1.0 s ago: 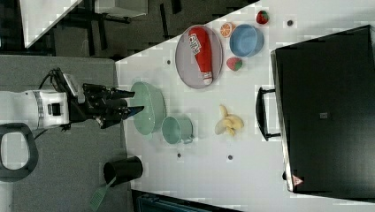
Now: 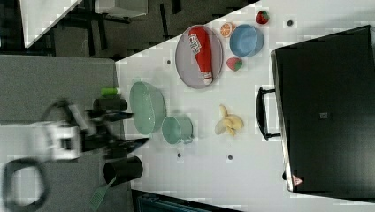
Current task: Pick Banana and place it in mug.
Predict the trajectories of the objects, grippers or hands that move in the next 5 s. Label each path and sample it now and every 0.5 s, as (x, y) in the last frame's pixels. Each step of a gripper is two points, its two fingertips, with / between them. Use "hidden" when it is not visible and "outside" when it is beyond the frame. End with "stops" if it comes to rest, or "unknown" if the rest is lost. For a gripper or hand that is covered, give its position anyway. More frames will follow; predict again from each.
peeled yellow toy banana: (230, 122) (230, 122) (230, 122) (230, 124) (229, 126) (222, 132) (172, 123) (149, 132) (134, 141) (147, 139) (160, 138)
black robot gripper: (135, 114)/(149, 139) (194, 123)/(207, 144) (213, 114)/(225, 134) (221, 117)/(231, 132) (228, 122)/(234, 133) (220, 128)/(226, 138) (168, 117)/(175, 130) (146, 126)/(153, 138) (132, 135)/(140, 146) (146, 134)/(151, 144) (159, 132)/(163, 143)

